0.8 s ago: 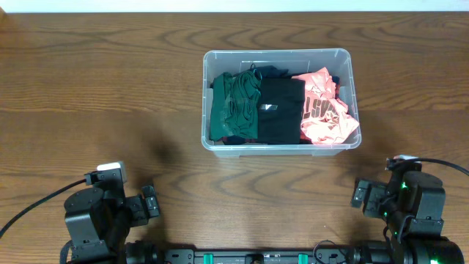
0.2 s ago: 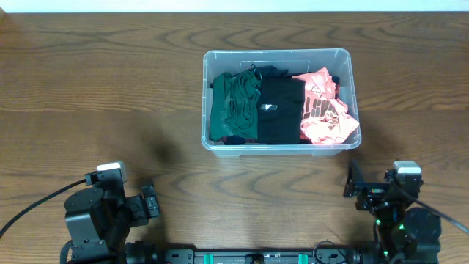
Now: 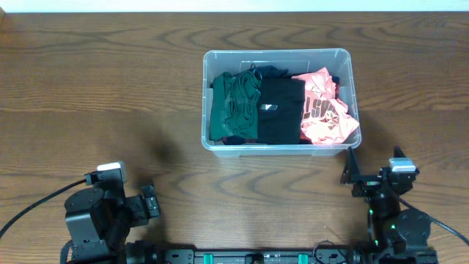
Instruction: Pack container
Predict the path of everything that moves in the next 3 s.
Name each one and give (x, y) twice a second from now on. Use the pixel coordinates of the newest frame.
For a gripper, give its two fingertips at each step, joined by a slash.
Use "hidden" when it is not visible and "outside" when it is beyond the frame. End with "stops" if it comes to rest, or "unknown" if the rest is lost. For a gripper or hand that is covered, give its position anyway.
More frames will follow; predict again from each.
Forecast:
robot's left gripper: (108, 188)/(151, 182) (108, 188)/(151, 182) (108, 188)/(151, 182) (110, 191)/(153, 185) (121, 157)/(161, 155) (128, 148)/(167, 148) (128, 148)/(167, 148)

